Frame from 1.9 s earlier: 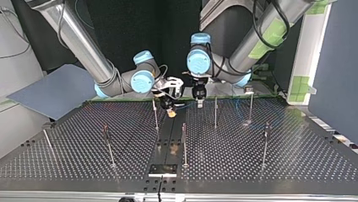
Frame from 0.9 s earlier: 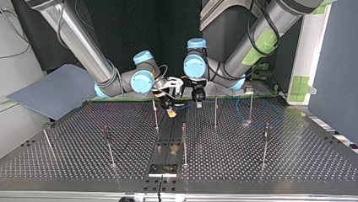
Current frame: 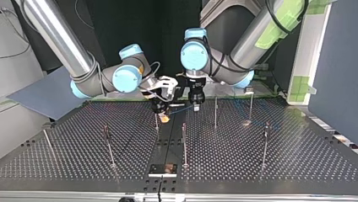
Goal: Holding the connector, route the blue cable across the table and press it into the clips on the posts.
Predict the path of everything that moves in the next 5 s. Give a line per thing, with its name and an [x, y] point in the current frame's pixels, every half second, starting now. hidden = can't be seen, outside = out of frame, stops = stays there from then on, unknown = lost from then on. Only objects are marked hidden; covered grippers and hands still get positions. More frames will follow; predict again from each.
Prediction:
blue cable with connector: [225, 102] [222, 103] [218, 106] [217, 107] [216, 110] [215, 112] [213, 113] [212, 112] [211, 110] [209, 109] [207, 108]
robot's left gripper: [197, 110] [198, 114] [199, 123] [200, 126] [202, 133] [212, 144] [211, 144] [209, 139] [205, 125] [199, 121] [175, 115]
robot's right gripper: [166, 115] [153, 124] [146, 131] [147, 130] [147, 130] [140, 133] [134, 136] [133, 136] [132, 136] [132, 136] [128, 137]

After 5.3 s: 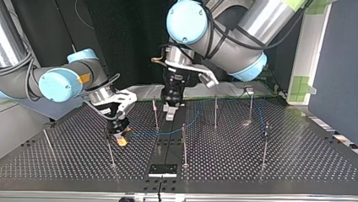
robot's left gripper: [168, 115] [164, 116] [163, 130] [162, 134] [165, 140] [168, 141] [171, 139] [176, 128] [171, 122] [167, 108] [171, 94]
robot's right gripper: [126, 137] [125, 137] [126, 137] [126, 137] [126, 137] [126, 137] [126, 137] [128, 131] [127, 118] [127, 106] [128, 103]

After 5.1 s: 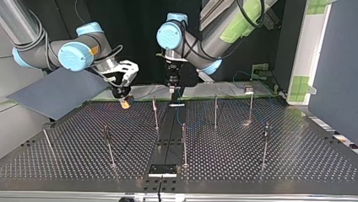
blue cable with connector: [208, 103] [208, 103] [208, 104] [208, 104] [208, 104] [207, 106] [205, 106] [204, 107] [203, 107] stops
robot's left gripper: [172, 92] [168, 86] [162, 98] [163, 96] [164, 100] [167, 112] [171, 117] [168, 110] [165, 105] [148, 97] [137, 90]
robot's right gripper: [128, 101] [129, 97] [131, 92] [129, 95] [128, 97] [125, 102] [121, 106] [119, 104] [115, 102] [111, 103] [108, 103]

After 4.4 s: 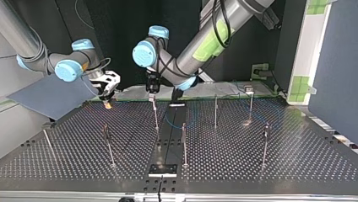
blue cable with connector: [201, 107] [201, 107] [200, 107] [200, 107] [200, 107] [200, 107] [197, 108] [193, 111] [192, 111] stops
robot's left gripper: [152, 97] [137, 90] [136, 98] [135, 99] [136, 103] [138, 103] [132, 104] [124, 111] [116, 113] [118, 117] [119, 127]
robot's right gripper: [112, 103] [108, 103] [107, 103] [107, 103] [107, 103] [104, 106] [98, 112] [82, 122] [82, 125] [78, 130] [82, 129]

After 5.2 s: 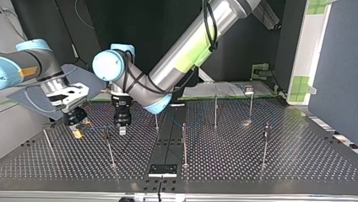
robot's left gripper: [122, 133] [129, 139] [124, 135] [127, 129] [118, 121] [118, 123] [107, 112] [110, 104] [134, 92] [148, 80] [162, 77]

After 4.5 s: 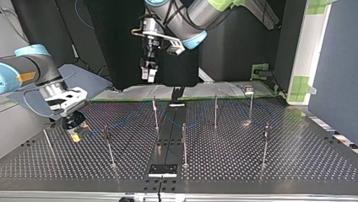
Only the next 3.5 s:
robot's left gripper: [148, 80] [162, 77] [182, 68] [189, 55] [191, 52] stops

